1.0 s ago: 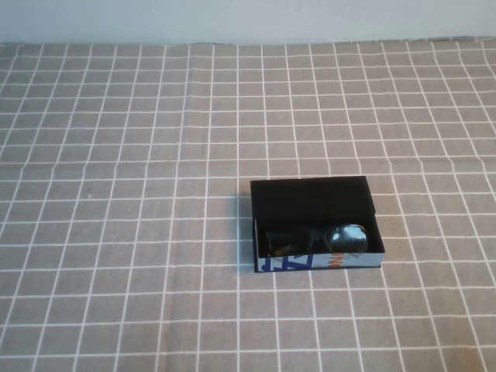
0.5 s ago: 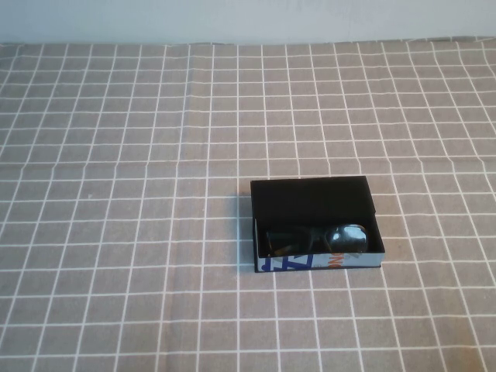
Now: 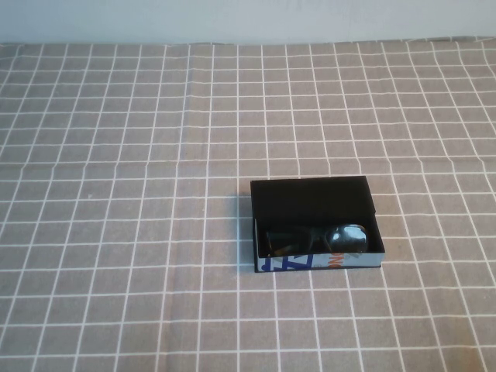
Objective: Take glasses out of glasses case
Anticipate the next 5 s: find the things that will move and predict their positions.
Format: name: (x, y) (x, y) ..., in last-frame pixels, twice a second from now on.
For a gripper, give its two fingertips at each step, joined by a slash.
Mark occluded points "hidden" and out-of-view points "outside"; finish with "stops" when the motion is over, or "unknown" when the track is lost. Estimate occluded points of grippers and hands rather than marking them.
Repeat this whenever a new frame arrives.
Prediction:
black-framed glasses: (316, 239) (316, 239) (316, 239) (316, 239) (316, 239) (316, 239) (316, 240) (317, 241) (318, 243) (322, 222) (326, 201)
robot's right gripper: outside outside outside outside outside outside (373, 186)/(378, 177) (355, 255)/(358, 231) (343, 252)/(347, 229) (341, 271)/(345, 249) (347, 262)/(348, 260)

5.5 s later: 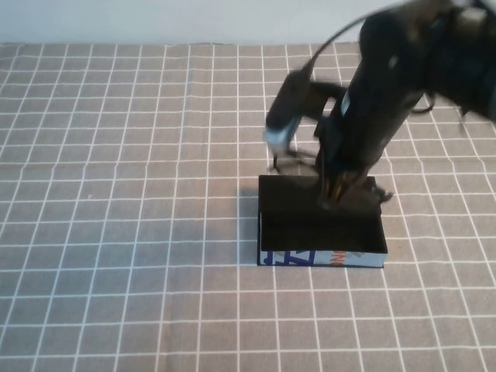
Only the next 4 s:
black-framed glasses: (330, 181) (389, 159) (434, 225) (438, 242) (434, 255) stops
robot's right gripper: (362, 200)/(362, 197) (442, 158)/(444, 158) (457, 270)/(459, 270) (454, 279)/(456, 279) (462, 274)/(470, 273) outside outside outside outside

